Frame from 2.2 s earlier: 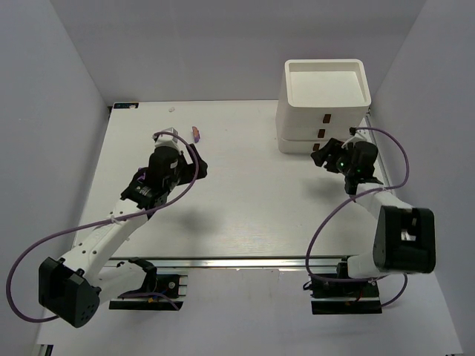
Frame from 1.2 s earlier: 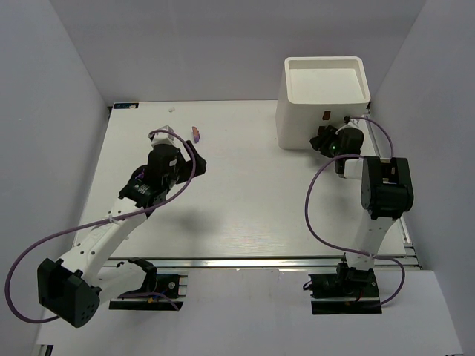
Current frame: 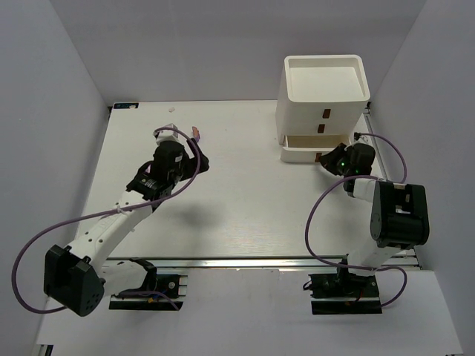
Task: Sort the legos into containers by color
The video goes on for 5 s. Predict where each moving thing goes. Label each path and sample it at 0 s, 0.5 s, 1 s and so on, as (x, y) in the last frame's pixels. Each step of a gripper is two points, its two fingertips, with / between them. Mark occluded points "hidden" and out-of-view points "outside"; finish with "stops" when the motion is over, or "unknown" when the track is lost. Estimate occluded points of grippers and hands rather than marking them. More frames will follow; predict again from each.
purple lego with orange top: (196, 134) (196, 134) hidden (201, 137) (221, 144) (249, 150) (260, 165) (262, 168) stops
robot's left gripper: (184, 167)/(206, 159) (186, 151)/(206, 142) (185, 144)/(201, 139) (196, 135)/(201, 133) (240, 135)/(244, 136) (271, 141)/(272, 142) (267, 167)/(266, 167) (268, 171)/(267, 171) (269, 172)/(268, 172) stops
robot's right gripper: (319, 158)/(321, 159) (313, 160)/(318, 161) (310, 164)/(315, 164) (309, 160)/(314, 159) (309, 144)/(319, 139) (299, 146)/(305, 129) (288, 167)/(285, 141) (278, 186)/(269, 161) (274, 185)/(265, 161) (269, 179)/(263, 164) (268, 175)/(265, 165)

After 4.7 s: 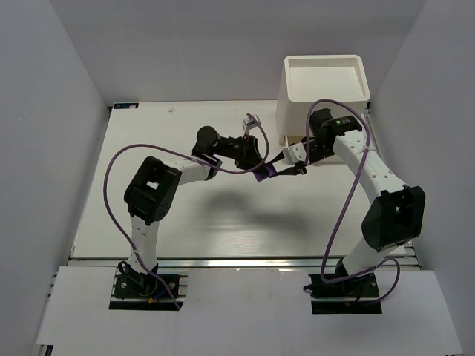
purple lego with orange top: (264, 171) (265, 171) (283, 158) (299, 148) hidden hidden hidden hidden hidden hidden hidden
small purple lego: hidden hidden hidden (142, 177) hidden hidden hidden hidden (142, 177) (144, 175) (204, 151)
robot's left gripper: (270, 174)/(269, 174) (271, 172)/(267, 171) (242, 147)/(249, 144) (191, 144)/(212, 140) (146, 151)/(170, 142) (135, 168)/(159, 158) (132, 172)/(155, 163) (133, 180)/(144, 176) (132, 186)/(150, 182) (137, 175)/(145, 173) (196, 154)/(201, 154)
robot's right gripper: (268, 174)/(265, 166) (269, 174)/(265, 165) (286, 165)/(285, 155) (300, 149)/(304, 141) (313, 147)/(321, 144) (314, 141)/(322, 140) (309, 142)/(323, 140) (297, 149)/(310, 139) (289, 156)/(300, 141) (289, 156)/(300, 142) (277, 153)/(279, 148)

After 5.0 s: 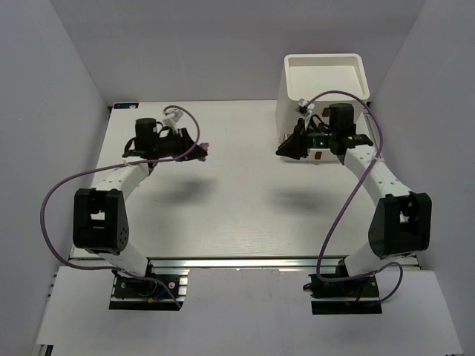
small purple lego: (203, 151) (232, 152) (249, 152) (256, 150) (263, 148) (281, 142) (298, 136) (299, 139) (292, 140) (291, 139) hidden
robot's left gripper: (202, 153)/(207, 153) (237, 161)/(242, 165) (246, 149)/(252, 154) (254, 154)/(260, 159) (255, 151)/(264, 159) (235, 145)/(253, 155) (222, 156)/(240, 164) (216, 159)/(236, 166) (214, 160)/(234, 167) (208, 163)/(228, 169) (202, 167)/(223, 172)
robot's right gripper: (275, 152)/(277, 148) (255, 147)/(261, 147) (255, 148)/(260, 150) (255, 149)/(259, 151) (259, 149)/(260, 150) (283, 134)/(285, 133) (300, 132)/(301, 129) (300, 140)/(303, 133) (300, 137)/(300, 137) (306, 160)/(306, 160) (312, 143)/(312, 143)

